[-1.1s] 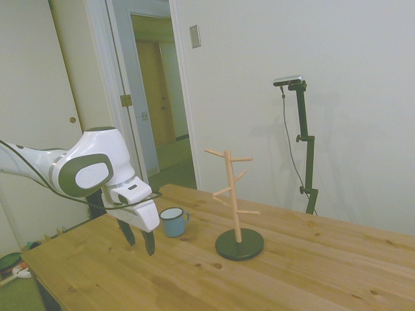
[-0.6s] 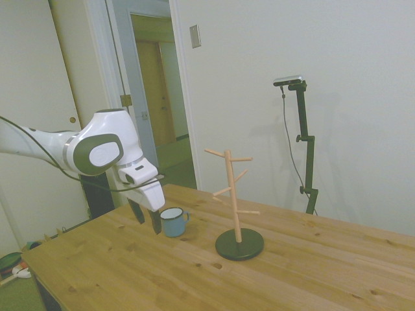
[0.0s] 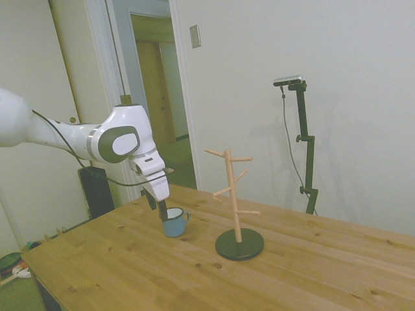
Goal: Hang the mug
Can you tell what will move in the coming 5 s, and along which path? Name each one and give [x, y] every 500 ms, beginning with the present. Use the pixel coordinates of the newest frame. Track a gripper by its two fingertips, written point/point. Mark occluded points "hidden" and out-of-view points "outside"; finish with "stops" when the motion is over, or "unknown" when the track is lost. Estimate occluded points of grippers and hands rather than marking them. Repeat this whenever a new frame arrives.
blue enamel mug: [174, 222] [174, 222] [174, 222] [174, 222] [174, 222] [174, 222] [174, 222] [174, 222] [173, 223] [173, 220] [177, 211]
gripper: [165, 218]/[155, 207] [166, 205]/[158, 195] [165, 200]/[158, 191] [168, 204]/[162, 195] [170, 209]/[163, 200] [170, 211]/[164, 202] [170, 214]/[164, 206] [170, 216]/[167, 211] [169, 215]/[167, 213] [166, 220]/[166, 220] [168, 213]/[168, 213]

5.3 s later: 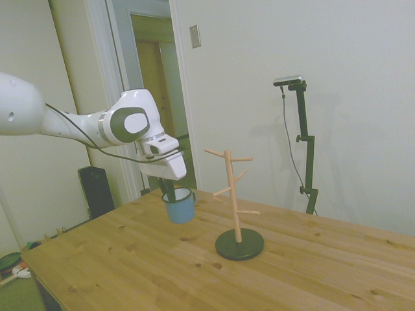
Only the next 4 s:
blue enamel mug: [180, 205] [183, 179] [189, 170] [190, 159] [196, 160] [203, 161] [205, 162] [217, 165] [219, 169]
gripper: [173, 200]/[173, 200] [175, 176]/[175, 176] [181, 167]/[181, 167] [182, 156]/[182, 156] [185, 153]/[185, 153] [196, 156]/[196, 156] [196, 159]/[196, 159] [197, 160]/[194, 159] [182, 168]/[175, 167]

